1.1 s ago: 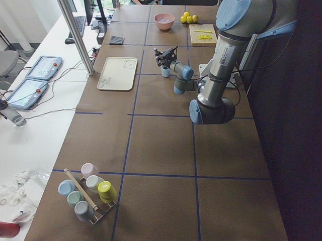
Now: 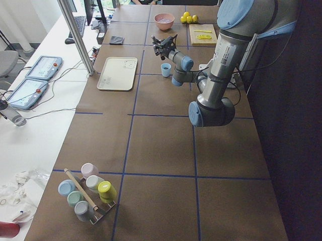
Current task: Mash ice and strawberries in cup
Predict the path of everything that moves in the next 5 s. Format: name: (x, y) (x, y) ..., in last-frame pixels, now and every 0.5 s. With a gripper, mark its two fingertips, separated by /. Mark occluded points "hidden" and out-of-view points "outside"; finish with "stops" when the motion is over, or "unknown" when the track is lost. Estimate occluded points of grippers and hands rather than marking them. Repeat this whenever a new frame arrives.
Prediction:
steel muddler with black tip: (158, 48) (149, 52) (143, 70) (139, 90) (141, 108) (147, 126) (152, 143) (153, 155) (154, 159) (154, 160) (155, 161)
robot's left gripper: (153, 43)/(156, 41) (143, 46)/(145, 43) (127, 69)/(129, 65) (127, 94)/(128, 90) (134, 113)/(134, 109) (141, 134)/(141, 129) (143, 148)/(144, 144) (144, 158)/(144, 154) (143, 164)/(144, 160) stops

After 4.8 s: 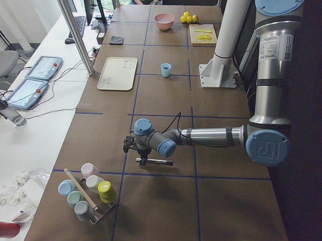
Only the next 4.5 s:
robot's left gripper: (145, 164)/(146, 160) (145, 165)/(146, 160) (145, 168)/(148, 155) (141, 165)/(145, 150) (139, 165)/(144, 150) (144, 172)/(148, 155) (146, 175)/(149, 157) (144, 175)/(147, 156) (142, 175)/(145, 157) (141, 176)/(144, 157)

